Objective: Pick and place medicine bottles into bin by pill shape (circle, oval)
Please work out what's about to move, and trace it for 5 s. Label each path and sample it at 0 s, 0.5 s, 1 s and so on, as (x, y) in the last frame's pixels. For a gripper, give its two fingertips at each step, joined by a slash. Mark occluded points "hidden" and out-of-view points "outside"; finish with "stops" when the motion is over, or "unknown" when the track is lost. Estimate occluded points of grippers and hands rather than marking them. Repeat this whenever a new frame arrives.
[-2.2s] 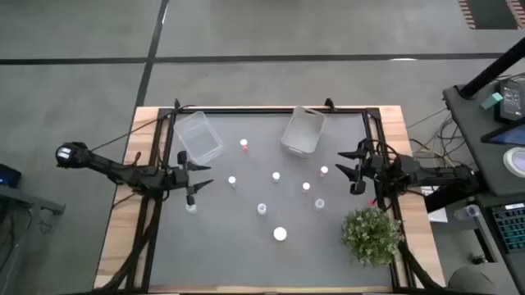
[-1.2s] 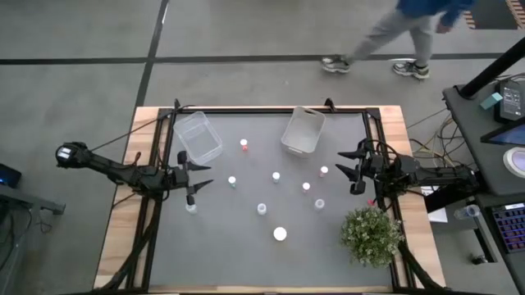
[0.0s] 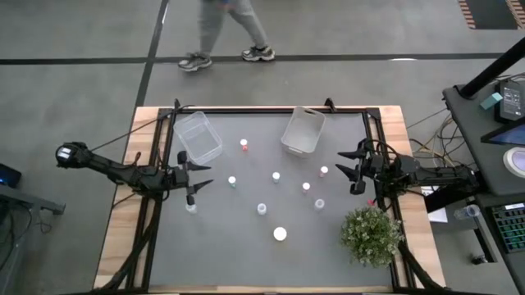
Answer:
robot's left gripper: (212, 171)/(214, 181) (212, 170)/(214, 181) (206, 159)/(207, 169) (200, 151)/(203, 161) (200, 149)/(202, 159) (214, 152)/(217, 162) (232, 161)/(237, 171) (236, 170)/(239, 179) (229, 176)/(230, 186) stops
robot's right gripper: (336, 165)/(338, 156) (336, 165)/(338, 156) (338, 162)/(336, 157) (338, 160)/(337, 155) (339, 154)/(340, 147) (342, 147)/(345, 140) (350, 142)/(353, 135) (358, 138)/(362, 130) stops

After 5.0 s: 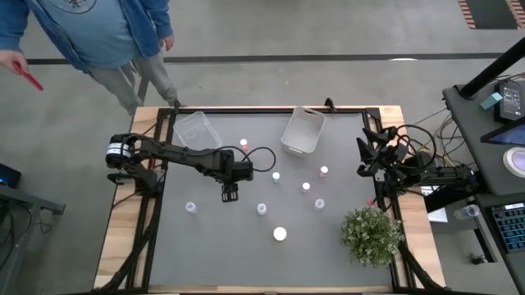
robot's left gripper: (232, 174)/(233, 184) (232, 177)/(232, 181) (230, 165)/(231, 171) (208, 129)/(210, 134) (195, 118)/(198, 122) (197, 122)/(200, 125) (198, 122)/(202, 126) (197, 125)/(201, 129) (196, 127)/(200, 130) (196, 128)/(200, 132) (188, 125)/(196, 132)

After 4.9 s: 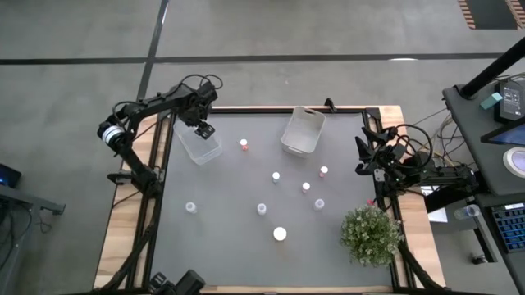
robot's left gripper: (191, 125)/(198, 132) (198, 123)/(206, 131) (239, 147)/(242, 160) (238, 168)/(238, 181) (230, 155)/(231, 170) (221, 149)/(222, 163) stops
robot's right gripper: (354, 138)/(360, 130) (352, 138)/(357, 130) (330, 146)/(334, 137) (303, 150)/(306, 141) (277, 157)/(281, 148) (262, 173)/(264, 163) (259, 199)/(259, 188) (259, 216)/(258, 202) (258, 216)/(258, 204) stops

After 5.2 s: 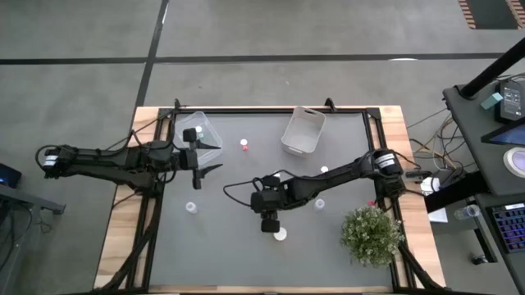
white medicine bottle: hidden (264, 170) hidden hidden hidden (302, 125) stops
robot's left gripper: (221, 149)/(222, 163) (221, 148)/(223, 162) (221, 148)/(223, 162) (221, 148)/(223, 163) (221, 147)/(223, 162) (221, 147)/(223, 162) (221, 147)/(223, 162) (227, 149)/(229, 163) (234, 155)/(236, 168) (237, 162)/(241, 173) (193, 188)/(197, 199)
robot's right gripper: (257, 212)/(257, 204) (266, 157)/(269, 150) (289, 108)/(294, 104) (294, 116)/(299, 112) (295, 119)/(300, 117) (293, 119)/(300, 115) (287, 123)/(294, 117) (281, 162)/(285, 153) (284, 175)/(286, 164) (305, 168)/(306, 156) (307, 167)/(308, 155)

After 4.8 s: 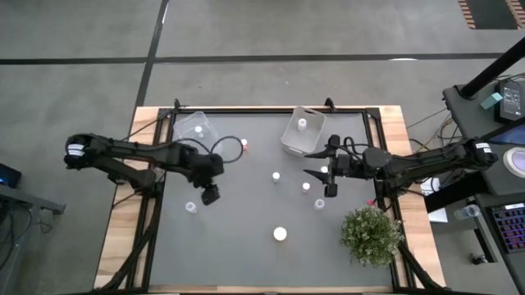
white medicine bottle: (191, 208) hidden hidden hidden hidden (231, 202) (248, 194) hidden hidden hidden (248, 188)
robot's left gripper: (212, 183)/(216, 193) (189, 194)/(190, 207) (189, 200)/(190, 213) (190, 201)/(190, 214) (191, 205)/(191, 211) (221, 203)/(222, 209) (243, 189)/(243, 195) (244, 182)/(245, 191) (244, 173)/(243, 186) (245, 167)/(244, 181) (231, 150)/(233, 165)
robot's right gripper: (307, 167)/(308, 155) (307, 168)/(308, 156) (307, 168)/(308, 156) (307, 168)/(307, 156) (307, 168)/(307, 156) (307, 168)/(308, 156) (306, 168)/(307, 156) (306, 168)/(307, 156) (298, 165)/(300, 154) (270, 181)/(271, 170) (253, 186)/(254, 176)

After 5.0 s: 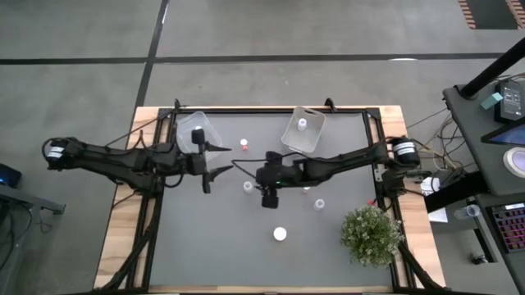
white medicine bottle: (248, 188) (248, 188) hidden hidden (262, 157) hidden hidden hidden hidden (297, 135) (297, 135)
robot's left gripper: (231, 150)/(233, 165) (222, 148)/(224, 163) (218, 146)/(221, 161) (219, 147)/(222, 162) (220, 147)/(222, 162) (220, 147)/(222, 162) (220, 147)/(223, 162) (223, 149)/(225, 163) (223, 149)/(226, 163) (227, 150)/(230, 164) (240, 154)/(242, 168)
robot's right gripper: (253, 186)/(254, 176) (244, 194)/(246, 179) (244, 192)/(245, 182) (244, 191)/(245, 184) (252, 166)/(254, 159) (286, 130)/(290, 125) (292, 131)/(297, 128) (290, 134)/(296, 131) (291, 133)/(299, 128) (292, 141)/(298, 134) (298, 156)/(302, 147)

